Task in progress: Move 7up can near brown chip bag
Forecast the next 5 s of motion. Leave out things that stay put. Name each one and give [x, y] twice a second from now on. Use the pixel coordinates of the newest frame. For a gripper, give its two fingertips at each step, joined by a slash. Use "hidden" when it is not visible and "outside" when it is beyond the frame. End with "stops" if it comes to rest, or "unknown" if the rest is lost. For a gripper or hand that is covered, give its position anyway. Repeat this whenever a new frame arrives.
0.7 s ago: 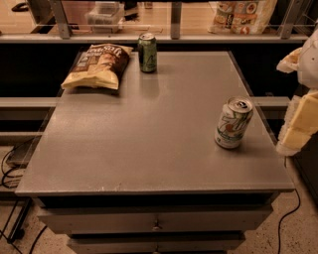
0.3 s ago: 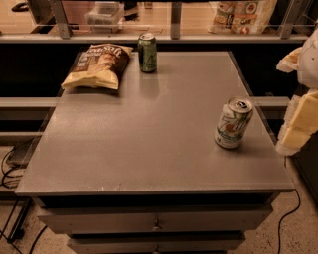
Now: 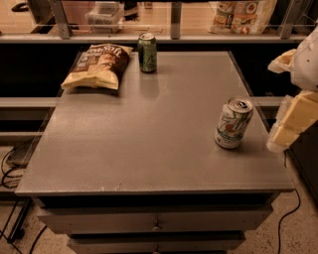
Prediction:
white and green 7up can: [233, 123] [233, 123] [233, 121] [229, 114] [219, 100] [203, 81] [185, 82] [162, 83] [146, 82] [132, 80] [132, 78]
robot gripper with yellow fingers: [272, 146]/[270, 68] [248, 142]/[251, 72] [233, 133]/[237, 86] [222, 121]/[226, 94] [211, 108]/[214, 81] [196, 90]/[199, 57] [178, 91]/[180, 61] [156, 90]/[158, 65] [140, 88]/[142, 64] [126, 85]/[129, 63] [124, 86]/[127, 58]

